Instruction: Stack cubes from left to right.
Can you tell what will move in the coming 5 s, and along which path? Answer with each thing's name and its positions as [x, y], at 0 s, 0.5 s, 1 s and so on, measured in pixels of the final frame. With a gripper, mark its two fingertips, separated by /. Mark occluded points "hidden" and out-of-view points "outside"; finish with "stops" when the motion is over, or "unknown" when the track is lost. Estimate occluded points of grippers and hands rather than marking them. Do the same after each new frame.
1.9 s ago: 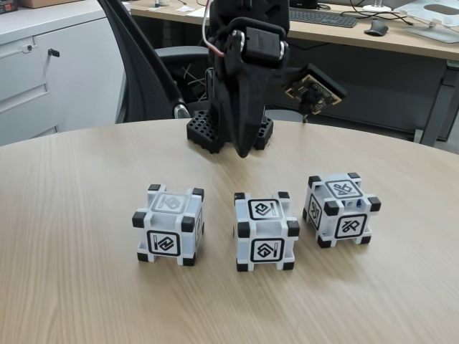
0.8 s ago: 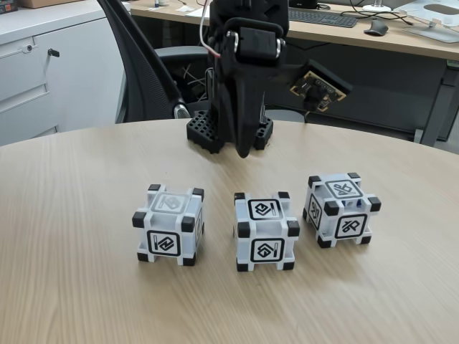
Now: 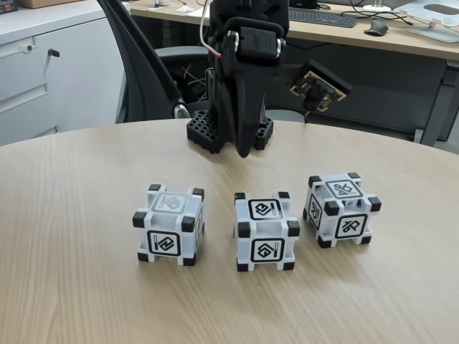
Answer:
white cube with black corners and blue marks: [342, 209] [342, 209] [342, 209] [342, 209] [342, 209] [342, 209] [342, 209] [340, 206] [334, 188] [350, 167] [354, 150]
gripper: [245, 160]/[245, 160] [244, 165]/[244, 165] [250, 175]/[251, 175] [252, 201]/[252, 201] [342, 187]/[342, 187] [337, 170]/[367, 202] [334, 157]/[394, 223] [319, 171]/[360, 247] [315, 184]/[329, 216] [336, 168]/[359, 194] [351, 144]/[380, 161]

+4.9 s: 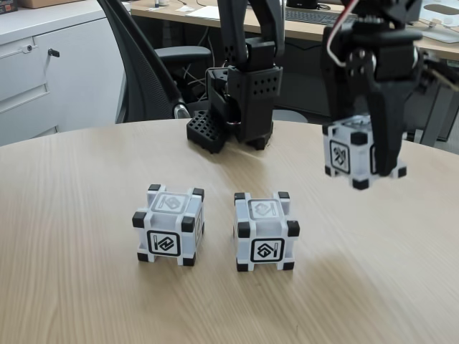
white cube with black corners and blue marks: [364, 150] [318, 146] [272, 142] [169, 135] [165, 157] [163, 170] [162, 178] stops
gripper: [346, 152]/[374, 172] [338, 141]/[367, 154] [259, 152]/[272, 168] [171, 144]/[163, 161] [166, 160]/[154, 184] [169, 168]/[157, 196] [169, 165]/[151, 210] [187, 167]/[172, 220] [231, 171]/[232, 227] [245, 174]/[254, 234] [243, 187]/[249, 257]

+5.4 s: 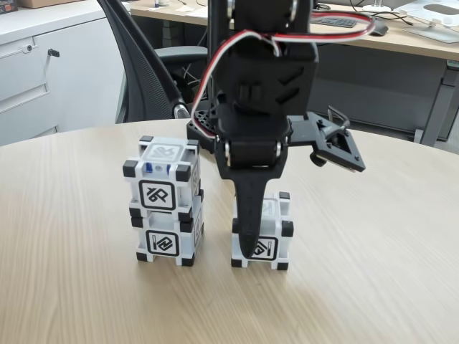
white cube with black corners: [262, 230] [259, 229] [260, 234] [263, 225] [272, 179] [283, 114] [264, 90] [198, 88] [177, 93] [196, 104] [195, 102]
gripper: [242, 194]/[245, 258] [241, 214]/[243, 262] [242, 222]/[243, 259] [242, 217]/[243, 251] [247, 178]/[252, 194] [251, 108]/[265, 87] [241, 108]/[256, 86] [166, 101]/[157, 80] [165, 105]/[151, 97] [181, 105]/[172, 109] [178, 104]/[170, 107]

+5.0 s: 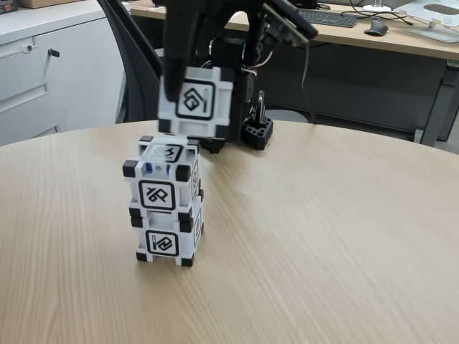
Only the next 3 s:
white cube with black corners: [195, 102] [166, 99] [162, 99] [159, 110] [157, 118] stops
gripper: [178, 104]/[170, 107] [153, 99]/[138, 102] [153, 99]/[138, 102] [155, 97]/[134, 100] [157, 95]/[132, 99] [157, 95]/[132, 98] [157, 94]/[127, 97]

